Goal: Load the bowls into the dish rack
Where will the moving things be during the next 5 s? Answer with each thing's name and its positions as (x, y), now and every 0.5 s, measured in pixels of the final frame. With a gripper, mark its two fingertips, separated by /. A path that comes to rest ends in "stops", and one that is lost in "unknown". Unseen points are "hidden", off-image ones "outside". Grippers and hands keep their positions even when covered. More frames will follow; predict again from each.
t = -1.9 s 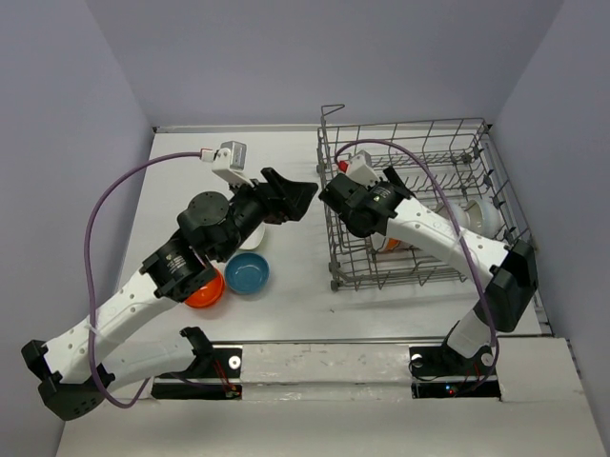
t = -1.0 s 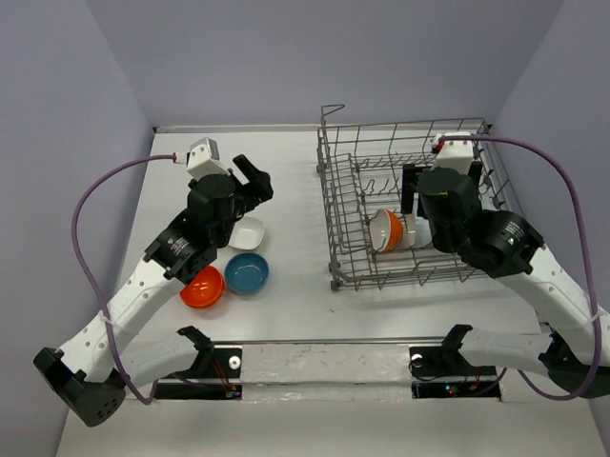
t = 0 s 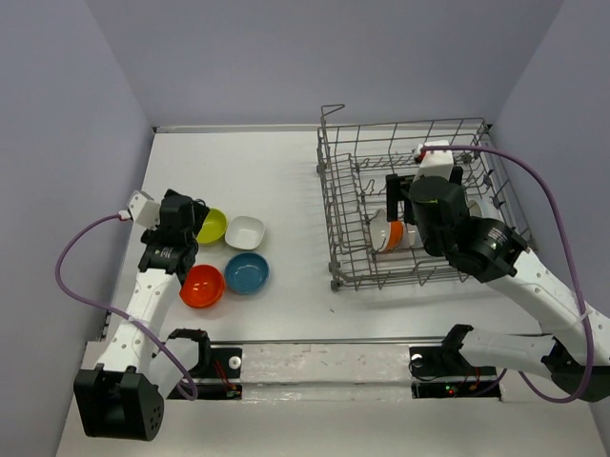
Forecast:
robot's left gripper: (179, 232)/(195, 206) (174, 242)/(188, 215) (181, 245)/(195, 219) (197, 236)/(218, 217) (222, 231)/(244, 222) (238, 239)/(260, 235) (241, 250)/(261, 247) (234, 258)/(254, 251) (217, 252)/(236, 242) (227, 258)/(245, 249) (233, 260)/(251, 251)
robot's right gripper: (395, 192)/(433, 187) (392, 195)/(430, 189) (390, 198)/(428, 192) (388, 200)/(426, 194) (387, 201)/(425, 195) (387, 202)/(425, 195) (385, 203)/(422, 195) stops

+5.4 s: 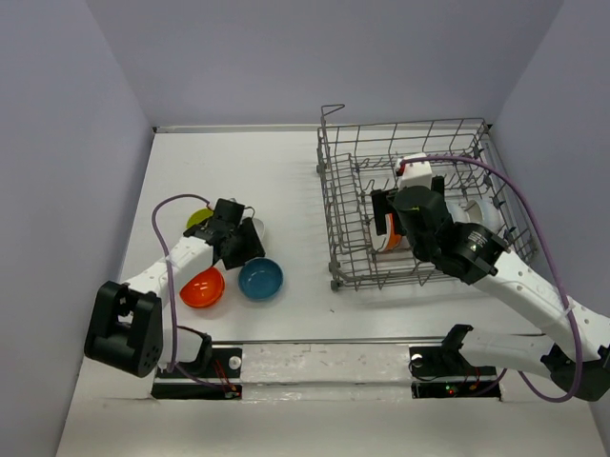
blue bowl: (260, 279) (262, 281) (262, 281) (265, 281) (272, 282) (277, 277) (279, 271) (282, 249) (281, 214) (283, 171) (287, 156)
robot's left gripper: (245, 262)/(263, 254) (240, 266)/(258, 258) (239, 272)/(258, 265) (244, 275)/(258, 270) (252, 277)/(261, 275) (258, 279)/(261, 279) (259, 279)/(260, 279) (263, 264)/(263, 264) (262, 220)/(262, 220) (261, 179)/(261, 178) (268, 162)/(269, 162)
robot's right gripper: (383, 207)/(420, 199) (383, 207)/(420, 199) (382, 208)/(420, 199) (382, 208)/(420, 199) (382, 209)/(420, 200) (382, 209)/(420, 200) (382, 209)/(420, 200) (380, 210)/(417, 201) (370, 190)/(408, 183) (350, 160)/(380, 155) (314, 142)/(338, 137)

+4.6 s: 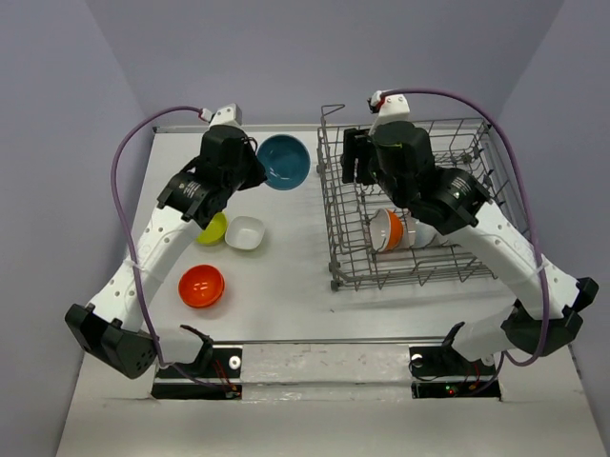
blue bowl: (283, 162) (288, 155) (291, 153) (293, 152) (294, 152) (295, 153) (297, 154) (300, 154) (311, 152) (346, 144) (400, 127)
robot's left gripper: (263, 168)/(263, 168) (269, 162)/(269, 161) (271, 157)/(272, 157) (273, 158)/(274, 158) (274, 158)/(274, 158) (275, 158)/(275, 158) (276, 157)/(277, 157) (277, 157)/(281, 156) (275, 153)/(287, 151) (274, 135)/(290, 132) (300, 134)/(315, 131)
robot's right gripper: (343, 156)/(370, 151) (312, 140)/(336, 135) (310, 140)/(333, 135) (309, 141)/(327, 137) (312, 141)/(325, 137) (319, 140)/(321, 139) (321, 141)/(323, 141) (326, 143)/(327, 142) (334, 141)/(335, 141) (367, 133)/(368, 132) (432, 118)/(433, 117)

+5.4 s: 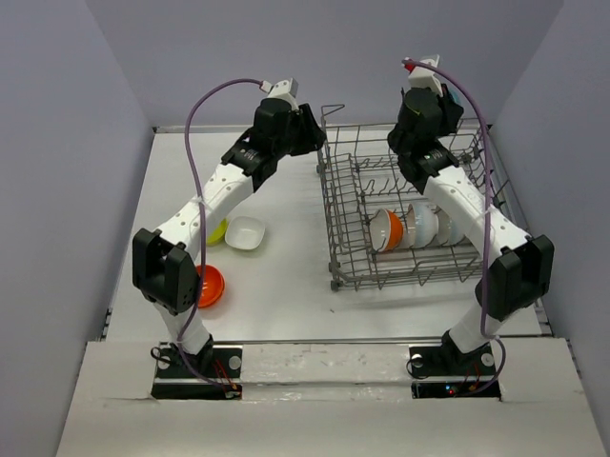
blue bowl: (438, 109) (451, 130) (482, 140) (485, 151) (487, 154) (489, 156) (492, 154) (494, 152) (496, 150) (489, 151) (461, 153)
robot's left gripper: (311, 138)/(325, 135) (307, 131)/(321, 129) (300, 126)/(312, 124) (301, 127)/(314, 125) (304, 128)/(316, 126) (313, 139)/(325, 137) (323, 139)/(334, 137) (329, 144)/(336, 143) (331, 143)/(334, 143) (321, 151)/(325, 151) (321, 151)/(325, 151)
robot's right gripper: (463, 108)/(464, 108) (471, 122)/(471, 122) (501, 134)/(502, 134) (501, 149)/(502, 149) (503, 148)/(504, 148) (505, 150)/(506, 150) (509, 149)/(509, 149) (512, 147)/(513, 147) (512, 148)/(513, 148) (510, 147)/(510, 147) (474, 145)/(474, 145)

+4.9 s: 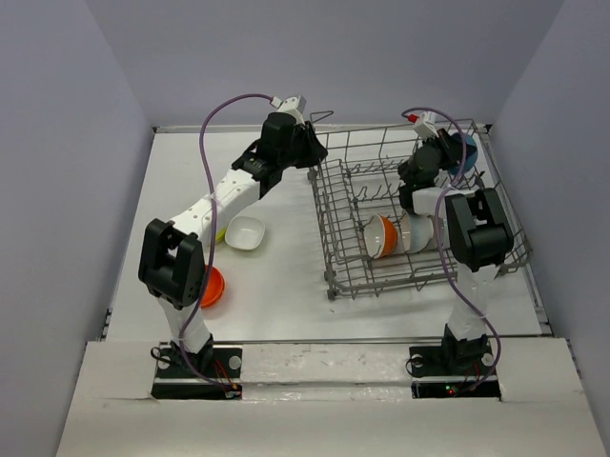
blue bowl: (460, 153) (461, 152) (477, 147) (478, 154) (476, 155) (474, 155) stops
robot's right gripper: (476, 147)/(477, 147) (475, 142)/(475, 141) (490, 138)/(491, 138) (494, 146)/(495, 146) (490, 149)/(491, 149) (490, 150)/(490, 150) (488, 151)/(488, 151) (488, 150)/(489, 150) (488, 150)/(488, 150) (485, 149)/(486, 149) (479, 149)/(481, 149)

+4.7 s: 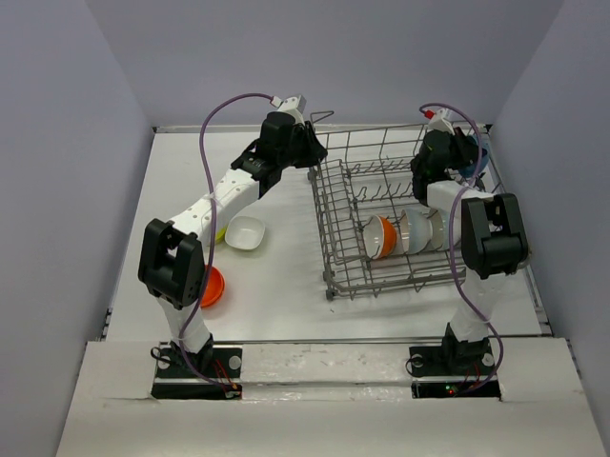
blue bowl: (472, 156) (470, 158) (467, 160) (462, 165) (458, 170) (458, 170) (457, 170) (457, 170) (457, 170) hidden (457, 170)
robot's left gripper: (322, 152)/(325, 151) (322, 152)/(325, 151) (322, 152)/(325, 151) (322, 152)/(325, 152) (322, 152)/(325, 152) (322, 152)/(326, 152) (322, 152)/(326, 152) (322, 152)/(326, 152) (322, 153)/(326, 152) (318, 150)/(332, 150) (294, 136)/(314, 134)
robot's right gripper: (483, 149)/(484, 149) (475, 151)/(478, 150) (468, 153)/(472, 152) (463, 158)/(470, 155) (457, 162)/(468, 157) (454, 164)/(471, 157) (450, 166)/(469, 159) (446, 165)/(467, 159) (449, 152)/(473, 148) (454, 125)/(485, 125) (455, 113)/(489, 117)

